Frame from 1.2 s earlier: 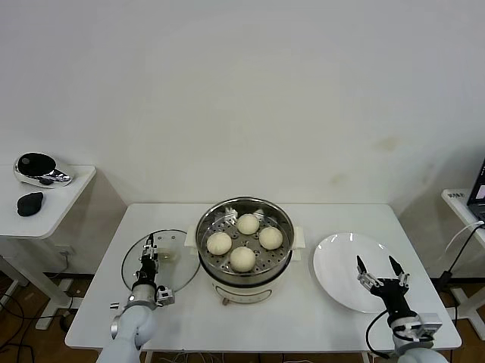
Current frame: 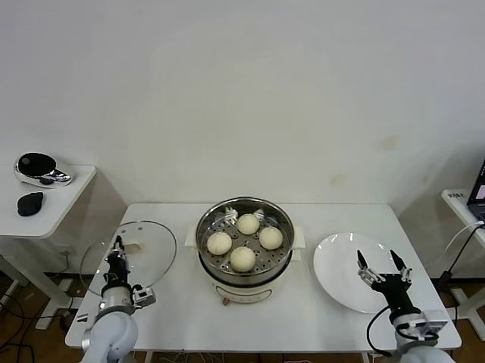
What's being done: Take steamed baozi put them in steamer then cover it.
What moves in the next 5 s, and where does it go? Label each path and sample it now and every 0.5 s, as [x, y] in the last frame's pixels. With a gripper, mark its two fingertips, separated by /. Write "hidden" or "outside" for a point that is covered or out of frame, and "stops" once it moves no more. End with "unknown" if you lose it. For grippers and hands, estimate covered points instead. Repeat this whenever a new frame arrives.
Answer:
glass lid with cream handle: [128, 259] [126, 237] [171, 225] [206, 226] [240, 228] [245, 231] [245, 234] stops
robot's left gripper: [123, 234]/[124, 236] [114, 211]/[115, 213] [155, 198]/[156, 199] [207, 192]/[208, 193] [239, 196]/[239, 198] [241, 201]/[241, 203] [242, 205]/[242, 207] [243, 207]/[243, 209] [241, 208]/[242, 210] [241, 209]/[242, 213] [241, 203]/[245, 221]
robot's right gripper: [394, 251]/[363, 250] [394, 252]/[362, 249] [393, 258]/[361, 255] [393, 263]/[361, 259] [392, 266]/[360, 262] [390, 266]/[359, 262] [388, 266]/[358, 262] stops

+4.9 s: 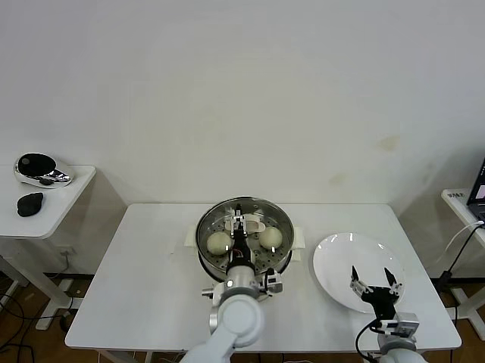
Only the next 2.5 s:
robot's left gripper: [241, 204]/[244, 219] [236, 203]/[243, 225] [205, 199]/[218, 221] [146, 220]/[177, 234] [133, 272]/[166, 278] [130, 298]/[162, 302]
robot's right gripper: [388, 269]/[358, 265] [389, 269]/[359, 266] [387, 266]/[356, 263] [384, 267]/[353, 265] [380, 289]/[348, 287] [374, 300]/[342, 299]

